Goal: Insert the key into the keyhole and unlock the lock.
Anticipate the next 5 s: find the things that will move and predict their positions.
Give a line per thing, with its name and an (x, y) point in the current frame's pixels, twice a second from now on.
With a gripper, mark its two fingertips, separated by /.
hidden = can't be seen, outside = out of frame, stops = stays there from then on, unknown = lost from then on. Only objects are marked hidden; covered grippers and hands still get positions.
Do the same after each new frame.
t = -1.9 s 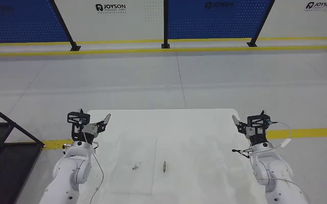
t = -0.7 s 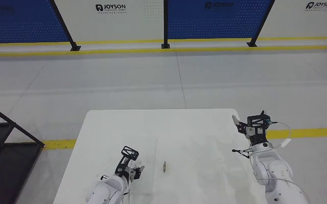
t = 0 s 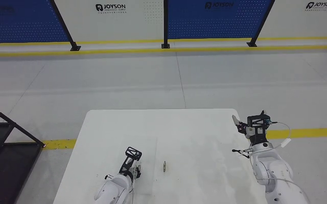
small silver key: hidden hidden hidden hidden hidden hidden hidden hidden (132, 160) (124, 156) (119, 154)
robot's left gripper: (131, 162)/(142, 167) (133, 162)/(138, 165) (132, 164)/(135, 165) (130, 165)/(134, 168) (128, 169)/(133, 172) (130, 171)/(131, 171) (130, 170)/(130, 170) (133, 161)/(133, 162) (131, 162)/(131, 163) (121, 157)/(121, 158) (118, 156)/(118, 156)
robot's right gripper: (230, 117)/(262, 112) (230, 117)/(262, 112) (230, 117)/(262, 112) (230, 117)/(262, 112) (230, 117)/(262, 112) (230, 117)/(262, 112) (230, 117)/(262, 112) (230, 117)/(262, 112) (199, 138)/(227, 126) (168, 164)/(192, 147) (153, 181)/(176, 160)

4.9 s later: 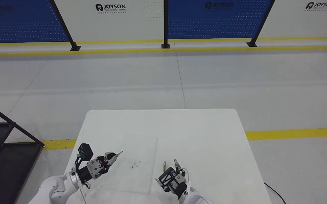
small silver key: (119, 154) (119, 154) (119, 154) (119, 154) (119, 154) (119, 154) (134, 154) (150, 160) (156, 164) (157, 163) (158, 161)
brass padlock: (165, 166) (165, 166) (165, 166) (165, 166) (165, 166) hidden (175, 159) (172, 157) (171, 157) stops
robot's left gripper: (118, 156)/(118, 156) (118, 156)/(118, 156) (118, 156)/(118, 156) (118, 156)/(118, 156) (118, 156)/(118, 156) (118, 156)/(118, 156) (131, 156)/(131, 156) (149, 163)/(149, 164) (154, 165)/(154, 166) (155, 162)/(155, 162) (156, 162)/(156, 163)
robot's right gripper: (153, 181)/(176, 160) (154, 178)/(177, 159) (151, 172)/(175, 160) (158, 167)/(170, 161) (160, 166)/(166, 164) (161, 163)/(161, 163) (168, 159)/(169, 159) (169, 156)/(169, 156) (169, 157)/(169, 156) (171, 154)/(171, 153) (171, 151)/(171, 151)

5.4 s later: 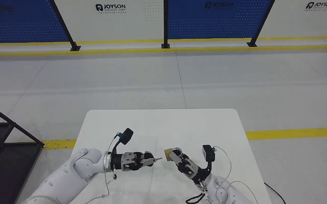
small silver key: (158, 159) (159, 159) (160, 159) (160, 158) (160, 158) (161, 158) (161, 158) (162, 155) (162, 153) stops
robot's left gripper: (155, 161)/(155, 161) (156, 161)/(156, 161) (157, 160)/(157, 160) (157, 159)/(157, 159) (158, 159)/(158, 159) (158, 158)/(158, 158) (159, 159)/(159, 160) (160, 156)/(160, 156) (160, 154)/(160, 154) (161, 153)/(161, 153) (161, 151)/(161, 152)
robot's right gripper: (169, 153)/(169, 152) (167, 153)/(167, 152) (167, 153)/(167, 152) (166, 154)/(166, 153) (165, 155)/(165, 154) (163, 156)/(163, 156) (163, 156)/(163, 155) (164, 152)/(164, 151) (165, 149)/(165, 149) stops

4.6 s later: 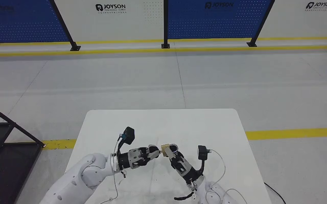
small silver key: (162, 151) (163, 150) (163, 150) (163, 150) (163, 150) (162, 150) (156, 155) (150, 159) (144, 164) (143, 165) (142, 167)
brass padlock: (168, 150) (169, 150) (169, 149) (169, 150) (170, 150) (170, 150) (163, 153) (156, 157) (149, 160) (147, 161) (146, 161)
robot's left gripper: (160, 152)/(161, 152) (161, 151)/(161, 151) (161, 149)/(161, 150) (161, 151)/(161, 151) (161, 151)/(161, 151) (161, 150)/(161, 151) (161, 150)/(162, 151) (144, 137)/(159, 164) (121, 139)/(135, 165) (112, 141)/(126, 166) (112, 141)/(126, 166)
robot's right gripper: (164, 148)/(164, 147) (164, 148)/(164, 147) (165, 148)/(165, 148) (165, 148)/(165, 147) (165, 148)/(165, 148) (164, 148)/(164, 148) (165, 148)/(165, 148) (166, 146)/(167, 146) (144, 160)/(144, 160) (137, 166)/(137, 166) (131, 166)/(148, 158)

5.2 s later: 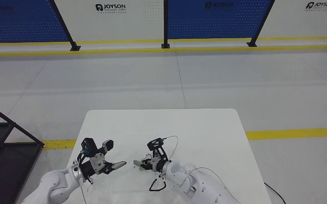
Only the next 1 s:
robot's right gripper: (132, 164)/(152, 153) (158, 158)/(179, 145) (161, 157)/(182, 144)

